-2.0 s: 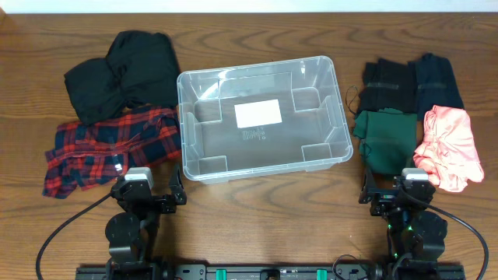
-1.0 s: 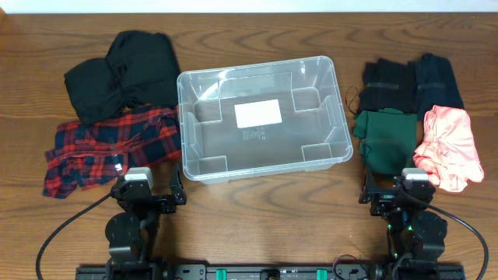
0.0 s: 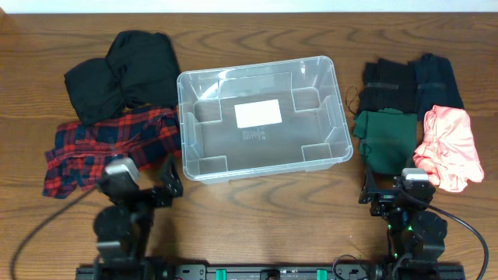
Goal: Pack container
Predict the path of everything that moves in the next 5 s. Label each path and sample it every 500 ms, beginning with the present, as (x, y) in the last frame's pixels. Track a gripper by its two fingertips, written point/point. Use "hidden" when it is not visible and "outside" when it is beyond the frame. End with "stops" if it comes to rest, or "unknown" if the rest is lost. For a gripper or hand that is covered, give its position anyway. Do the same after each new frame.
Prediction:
green folded garment: (387, 143) (387, 143) (387, 143) (387, 143) (387, 143) (387, 143) (380, 138) (348, 113) (317, 88) (285, 75) (254, 105)
robot's left gripper: (132, 158)/(170, 152) (125, 104)/(167, 93) (130, 102)/(171, 93) stops
robot's right gripper: (367, 168)/(409, 170) (367, 168)/(409, 170) (358, 163)/(394, 163) (356, 144)/(390, 143) (369, 93)/(405, 99) (407, 110)/(433, 129) (390, 124)/(411, 138) (390, 135)/(391, 136) (394, 81)/(396, 81) (274, 67)/(275, 67) (217, 103)/(218, 104)

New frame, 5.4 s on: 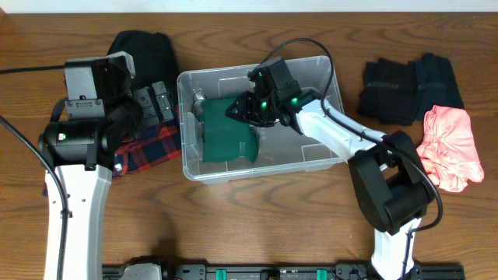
pink garment: (451, 149) (451, 149) (448, 150) (444, 145) (439, 138) (434, 131) (361, 81) (323, 89) (298, 116) (289, 126) (290, 126)
robot's right gripper: (228, 112)/(237, 115) (274, 82)/(291, 87) (421, 95)/(448, 120) (471, 138)/(493, 167) (449, 144)/(459, 158) (445, 132)/(445, 133) (369, 73)/(370, 73) (286, 90)/(287, 91) (284, 111)/(295, 116) (309, 86)/(332, 92) (432, 81)/(461, 104)

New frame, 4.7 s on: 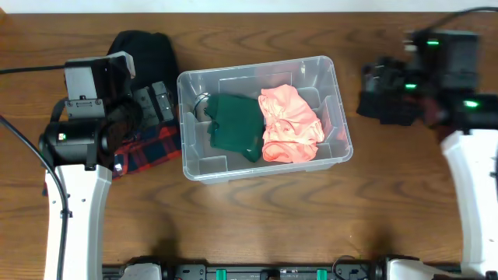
navy folded garment: hidden (437, 90) (437, 90) (437, 90) (437, 90) (394, 81) (351, 73) (308, 64) (234, 116) (220, 132) (222, 135)
small black folded garment: (387, 91) (387, 91) (387, 91) (387, 91) (387, 91) (380, 93) (373, 95) (366, 96) stops
robot's right gripper: (368, 70)/(396, 82) (453, 89)/(476, 114) (447, 96)/(466, 120) (453, 87)/(471, 109) (439, 77)/(448, 94) (427, 100)/(429, 104) (430, 70)/(433, 72) (306, 65)/(308, 65) (226, 110)/(227, 111) (230, 121)/(241, 125) (358, 73)/(382, 88)

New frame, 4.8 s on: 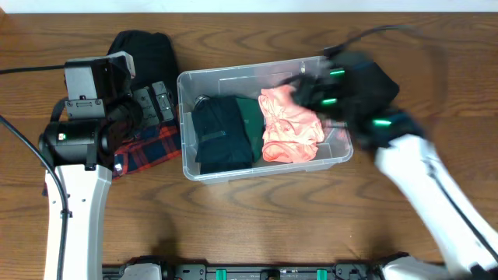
small black folded garment: (366, 96) (366, 96) (361, 95) (364, 96) (348, 78) (315, 84) (281, 116) (283, 117) (285, 118) stops
robot's right gripper: (291, 81)/(308, 88) (411, 91)/(434, 113) (376, 93)/(390, 109) (364, 106)/(364, 107) (382, 67)/(383, 67) (301, 94)/(301, 94) (288, 116)/(300, 115) (310, 91)/(319, 89) (270, 127)/(285, 124) (297, 101)/(319, 99) (331, 105)/(348, 106)

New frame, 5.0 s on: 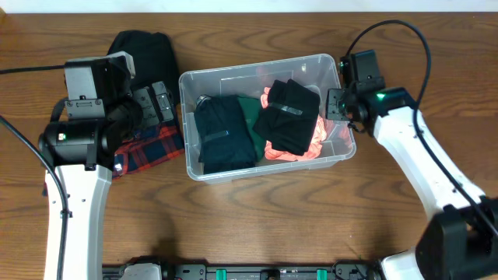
clear plastic bin: (267, 117) (272, 108) (287, 102) (297, 97) (300, 96) stops
green folded garment: (238, 125) (251, 112) (263, 107) (270, 103) stops
pink garment: (293, 124) (303, 121) (314, 115) (322, 110) (324, 107) stops
navy folded garment: (225, 134) (232, 113) (245, 106) (254, 102) stops
small black folded garment: (287, 117) (300, 114) (312, 108) (320, 103) stops
robot's left gripper: (131, 103)/(171, 94) (131, 103)/(171, 94) (131, 103)/(171, 94) (131, 103)/(171, 94) (131, 103)/(171, 94) (131, 103)/(171, 94) (131, 103)/(171, 94) (130, 101)/(170, 92) (105, 120)/(142, 99) (104, 172)/(122, 138) (103, 183)/(111, 151)
robot's right gripper: (331, 105)/(348, 106) (351, 127)/(354, 128) (370, 118)/(375, 118) (374, 109)/(376, 109) (377, 106)/(378, 106) (357, 105)/(394, 103) (441, 98)/(475, 126) (454, 112)/(480, 146) stops

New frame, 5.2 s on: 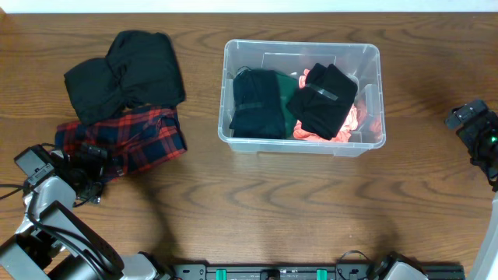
red plaid garment: (114, 149) (125, 144) (166, 128) (227, 105) (288, 82) (299, 81) (297, 85) (295, 90) stops
robot's left gripper: (102, 178)/(110, 147) (112, 162)/(114, 158) (113, 119)/(114, 117) (192, 90)/(193, 90) (280, 80)/(283, 80) (287, 83)/(290, 82) (252, 81)/(278, 74) (191, 69)/(220, 63) (188, 62)/(202, 59) (264, 101)/(275, 106) (277, 78)/(289, 86)

